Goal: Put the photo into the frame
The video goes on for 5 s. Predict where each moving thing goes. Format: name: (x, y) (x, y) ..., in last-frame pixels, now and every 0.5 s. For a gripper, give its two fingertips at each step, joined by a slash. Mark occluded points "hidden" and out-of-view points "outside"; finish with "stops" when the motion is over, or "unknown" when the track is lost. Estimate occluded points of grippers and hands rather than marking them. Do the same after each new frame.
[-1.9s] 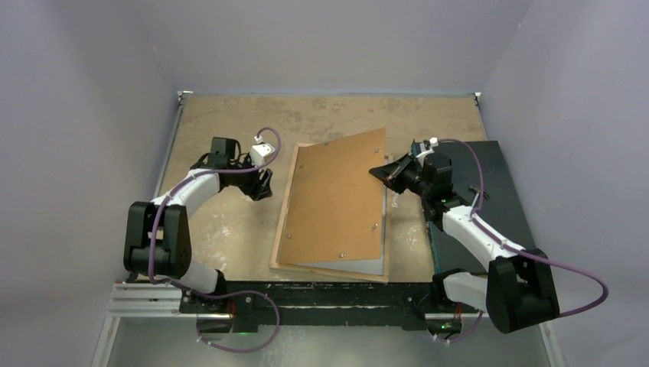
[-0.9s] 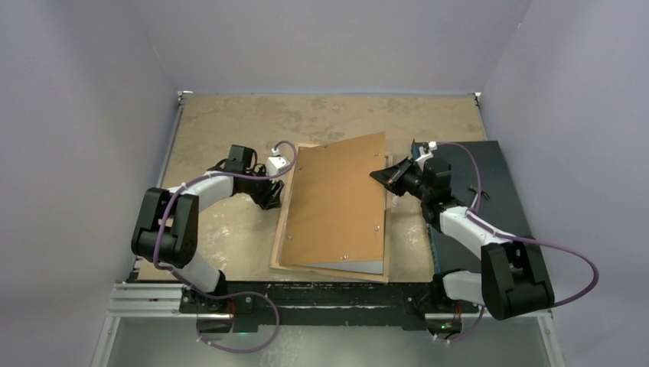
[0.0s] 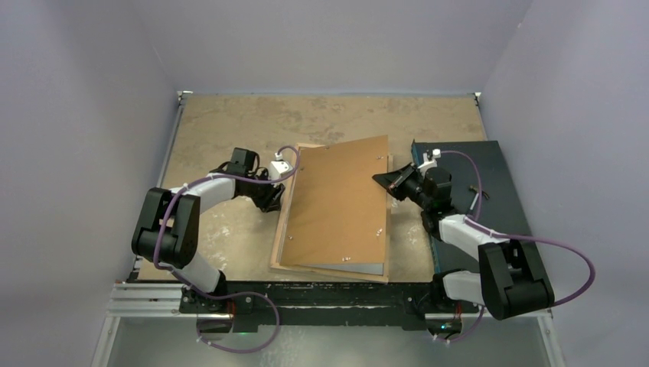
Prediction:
robot's left gripper: (276, 200)/(281, 208) (276, 200)/(281, 208) (279, 204)/(282, 208) (280, 205)/(281, 207) (279, 205)/(280, 207) (277, 202)/(278, 203) (277, 201)/(278, 203) (275, 199)/(276, 201) (264, 170)/(271, 177) (218, 148)/(236, 161) (239, 181)/(255, 193)
robot's right gripper: (375, 175)/(375, 175) (375, 172)/(375, 172) (377, 177)/(377, 177) (370, 176)/(370, 176) (362, 173)/(369, 179) (352, 177)/(369, 184) (351, 183)/(377, 189) (351, 179)/(377, 184) (343, 185)/(357, 186) (330, 178)/(355, 179) (319, 201)/(343, 199)

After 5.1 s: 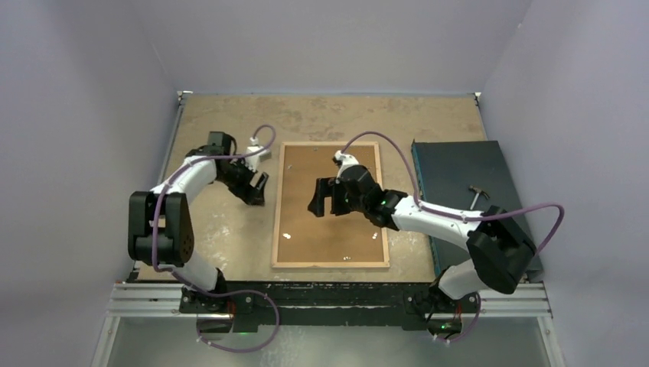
robot's left gripper: (250, 191)/(264, 203) (270, 207)/(278, 215) (275, 211)/(279, 215) stops
robot's right gripper: (309, 207)/(332, 203) (283, 235)/(301, 226) (279, 242)/(295, 232) (277, 245)/(292, 235) (275, 246)/(288, 237) (273, 250)/(284, 241) (275, 240)/(288, 229) (276, 243)/(289, 232) (275, 244)/(286, 234) (275, 245)/(286, 236) (273, 252)/(283, 242)

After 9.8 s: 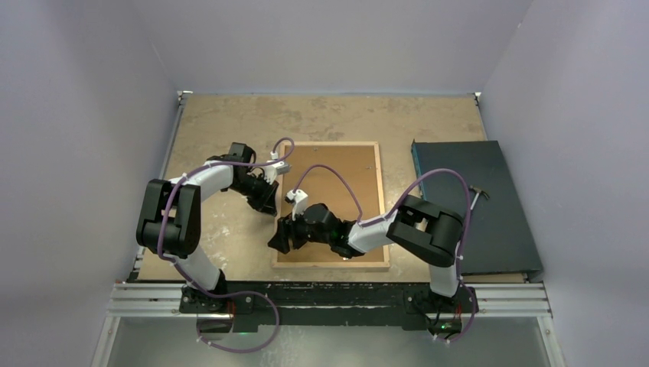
robot's left gripper: (276, 212)/(277, 214) (275, 211)/(276, 212) (267, 175)/(273, 177) (279, 174)/(281, 174) (281, 174)/(282, 175) (281, 175)/(282, 175) (281, 175)/(282, 175) (281, 175)/(282, 175) (281, 175)/(282, 175) (281, 175)/(282, 176) (271, 179)/(272, 179)
robot's right gripper: (269, 243)/(281, 234) (270, 241)/(283, 231) (293, 186)/(309, 179) (282, 168)/(298, 164) (279, 172)/(294, 168) (278, 170)/(292, 167) (276, 168)/(290, 165) (274, 168)/(287, 165) (275, 170)/(287, 166) (274, 172)/(284, 167) (271, 161)/(285, 154)

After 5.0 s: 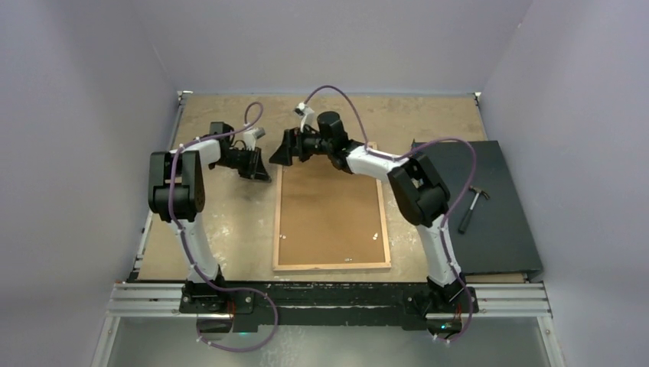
brown backing board: (330, 206) (330, 206) (330, 206) (330, 198) (316, 205) (315, 205) (315, 204) (313, 202) (315, 201) stops
wooden picture frame: (330, 206) (330, 206) (330, 206) (330, 198) (316, 205) (315, 205) (315, 204) (313, 202) (315, 201) stops
robot's left gripper: (270, 179)/(271, 180) (270, 189)/(272, 191) (270, 203)/(272, 205) (272, 213)/(273, 215) (267, 193)/(272, 204) (233, 171)/(242, 176) (240, 182)/(242, 183) (241, 191)/(242, 192) (243, 219)/(245, 220) (238, 205)/(243, 208) (249, 208)/(251, 208)
robot's right gripper: (272, 159)/(286, 153) (360, 138)/(383, 146) (360, 158)/(381, 167) (320, 137)/(340, 142) (300, 136)/(320, 139) (340, 156)/(363, 161) (358, 211)/(381, 221) (357, 211)/(379, 222) (362, 176)/(386, 185) (314, 172)/(337, 174) (266, 205)/(284, 197)

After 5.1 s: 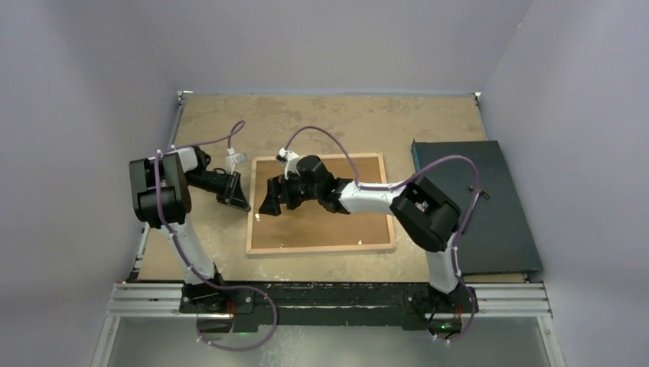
robot's right gripper: (260, 211)/(277, 202) (249, 222)/(264, 211) (246, 226)/(260, 215) (244, 230)/(257, 219) (244, 230)/(257, 219) (250, 223)/(263, 213) (247, 224)/(260, 214) (245, 225)/(257, 215) stops

